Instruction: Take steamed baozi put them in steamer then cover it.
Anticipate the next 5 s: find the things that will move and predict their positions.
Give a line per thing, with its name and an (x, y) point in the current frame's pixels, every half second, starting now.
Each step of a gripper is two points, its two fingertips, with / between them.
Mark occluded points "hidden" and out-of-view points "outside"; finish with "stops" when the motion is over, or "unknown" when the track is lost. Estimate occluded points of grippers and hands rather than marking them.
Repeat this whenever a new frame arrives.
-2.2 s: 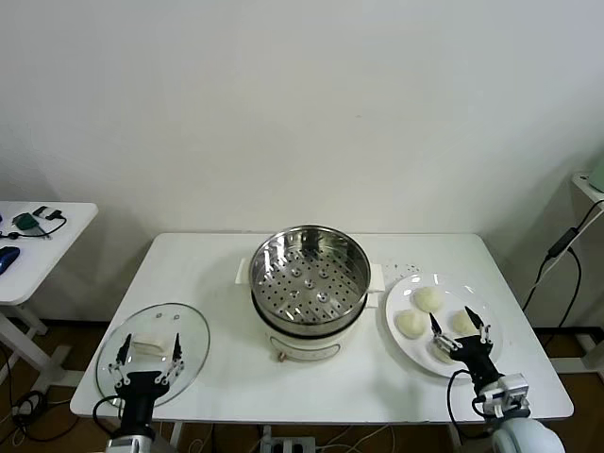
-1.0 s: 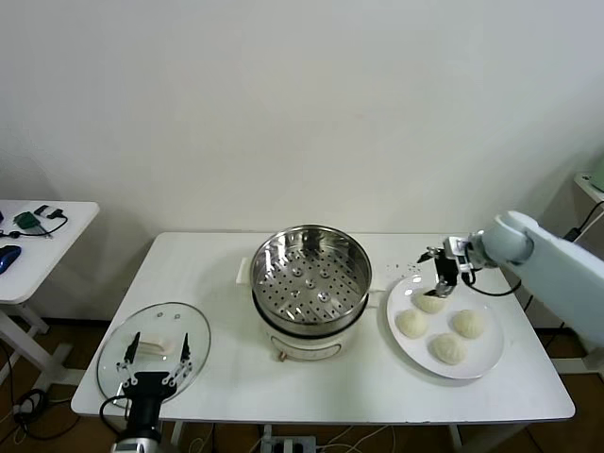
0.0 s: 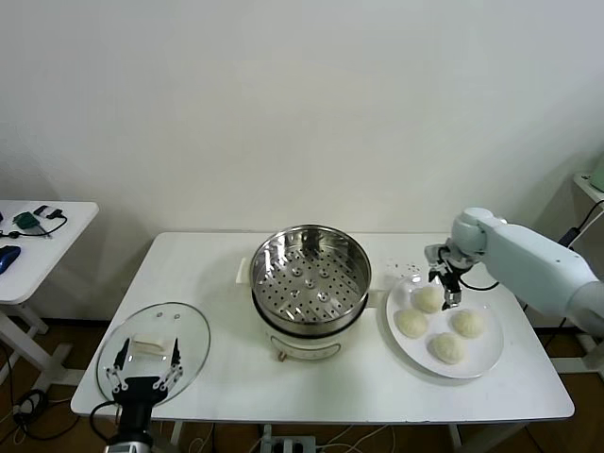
white baozi: (428, 299) (426, 299) (425, 295) (403, 264) (367, 216) (315, 231) (313, 246) (311, 260) stops
robot's left gripper: (129, 338)/(176, 337) (129, 343)/(176, 342) (128, 346)/(176, 346) (128, 350)/(175, 350) (132, 354)/(180, 354) (127, 354)/(175, 353) (127, 354)/(175, 354) (128, 355)/(175, 355) (133, 354)/(181, 354) (132, 358)/(179, 358) (129, 360)/(177, 360)
robot's right gripper: (431, 288)/(443, 316) (428, 289)/(439, 314) (426, 280)/(437, 303) (394, 222)/(413, 242) (326, 215)/(354, 225) (301, 240)/(329, 241) (300, 260)/(328, 259) (299, 257)/(332, 256) (337, 228)/(369, 244) (409, 251)/(422, 284) (425, 295)/(432, 327)

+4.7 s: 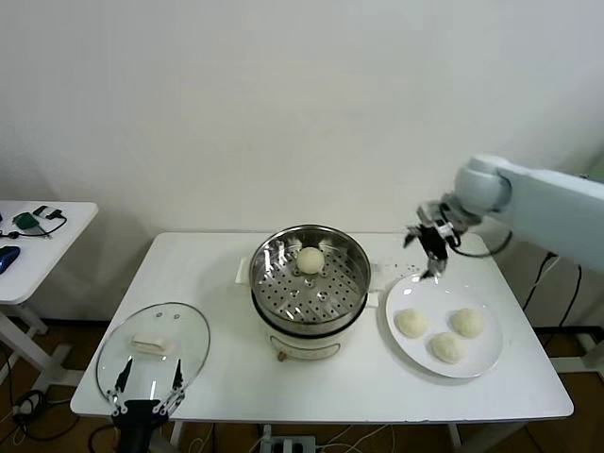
white baozi: (412, 323) (412, 323) (412, 323) (410, 323) (414, 280) (374, 216) (308, 237) (286, 268) (279, 281) stops
robot's right gripper: (420, 273)/(429, 306) (424, 305)/(429, 337) (413, 310)/(417, 340) (415, 308)/(418, 333) (409, 240)/(412, 265) (346, 208)/(348, 234) (298, 243)/(300, 270) (282, 269)/(284, 295) (285, 262)/(287, 293) (345, 239)/(351, 272) (422, 283)/(431, 317)

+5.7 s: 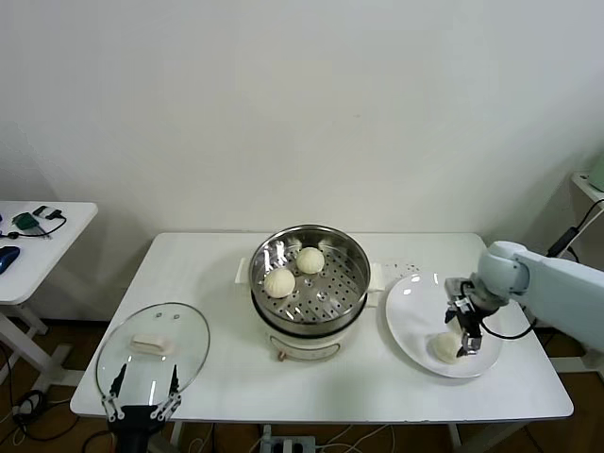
white baozi: (448, 348) (446, 338) (443, 328) (410, 274) (362, 247) (331, 277) (314, 298) (307, 307) stops
robot's right gripper: (450, 327)/(460, 361) (447, 335)/(455, 363) (438, 309)/(449, 334) (390, 234)/(416, 250) (331, 257)/(362, 261) (301, 302)/(331, 300) (292, 307)/(329, 304) (319, 253)/(355, 261) (404, 238)/(427, 266) (459, 289)/(473, 321) (471, 308)/(480, 339)

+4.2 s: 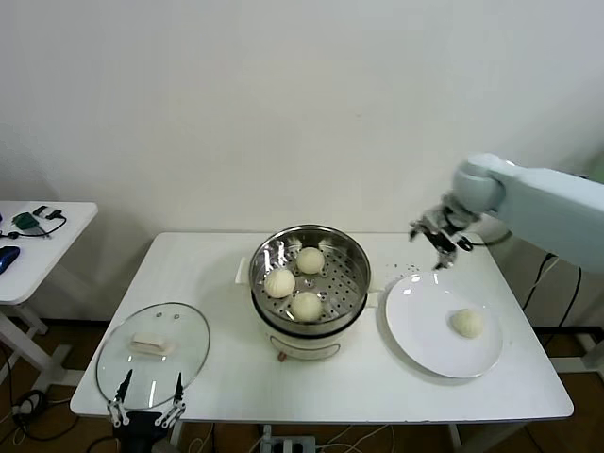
white baozi: (468, 323) (468, 323) (467, 322) (465, 318) (455, 289) (398, 239) (352, 247) (339, 265) (337, 272) (336, 278) (336, 278)
robot's left gripper: (132, 368)/(180, 371) (134, 366)/(181, 368) (132, 368)/(179, 370) (132, 368)/(180, 370) (136, 364)/(183, 367) (146, 361)/(193, 365) (152, 355)/(199, 359) (148, 354)/(195, 358) (143, 354)/(190, 357) (142, 352)/(189, 355) (139, 349)/(187, 352)
robot's right gripper: (435, 258)/(453, 289) (468, 301)/(479, 333) (470, 311)/(478, 342) (468, 312)/(473, 337) (451, 266)/(453, 289) (386, 215)/(387, 240) (349, 245)/(350, 271) (331, 267)/(335, 292) (336, 268)/(340, 293) (338, 261)/(342, 292) (337, 233)/(338, 266)

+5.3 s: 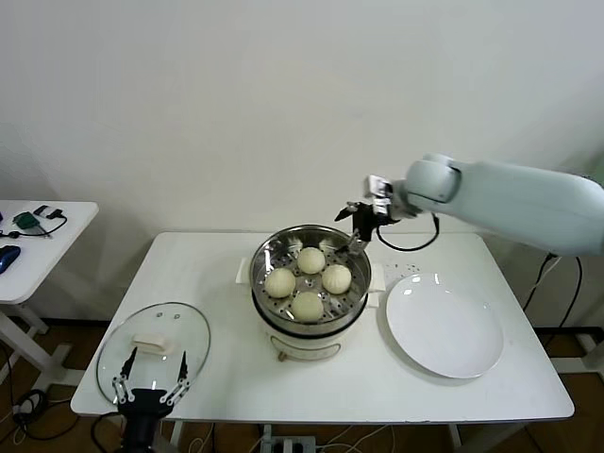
glass lid with white handle: (153, 355) (153, 355) (153, 355) (153, 355) (153, 355) (153, 355) (154, 353) (156, 350) (153, 346) (140, 329) (157, 289)
robot's left gripper: (137, 346)/(184, 350) (133, 337)/(180, 343) (128, 317)/(172, 331) (152, 320)/(168, 346) (149, 324)/(151, 350) (146, 317)/(146, 342) (148, 308)/(150, 331) (155, 311)/(157, 324) (159, 315)/(160, 317) (139, 294)/(140, 296) (153, 251)/(154, 253)
robot's right gripper: (342, 217)/(338, 251) (368, 198)/(348, 227) (409, 215)/(381, 233) (451, 251)/(419, 260) (468, 271)/(434, 278) (475, 276)/(441, 283) (474, 278)/(441, 286) (471, 280)/(437, 288) (470, 278)/(437, 287) (469, 277)/(436, 286) (463, 275)/(431, 285)

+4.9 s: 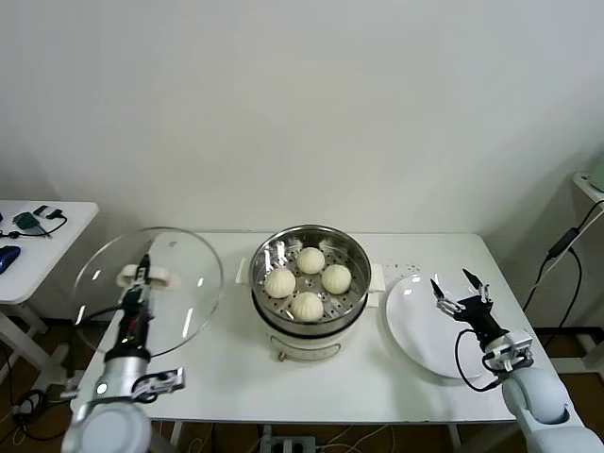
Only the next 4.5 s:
glass lid with white handle: (147, 293) (220, 269) (282, 266) (312, 272) stops
robot's left gripper: (145, 256)/(146, 258) (217, 230)/(218, 232) (280, 225)/(280, 228) (313, 231)/(313, 234) (310, 235)/(310, 238) (308, 236)/(308, 239) (309, 240)/(309, 242) (306, 237)/(307, 245) (309, 229)/(314, 254) (288, 233)/(299, 261)
robot's right gripper: (464, 275)/(431, 285) (463, 278)/(431, 287) (469, 282)/(436, 291) (474, 286)/(441, 295) stops

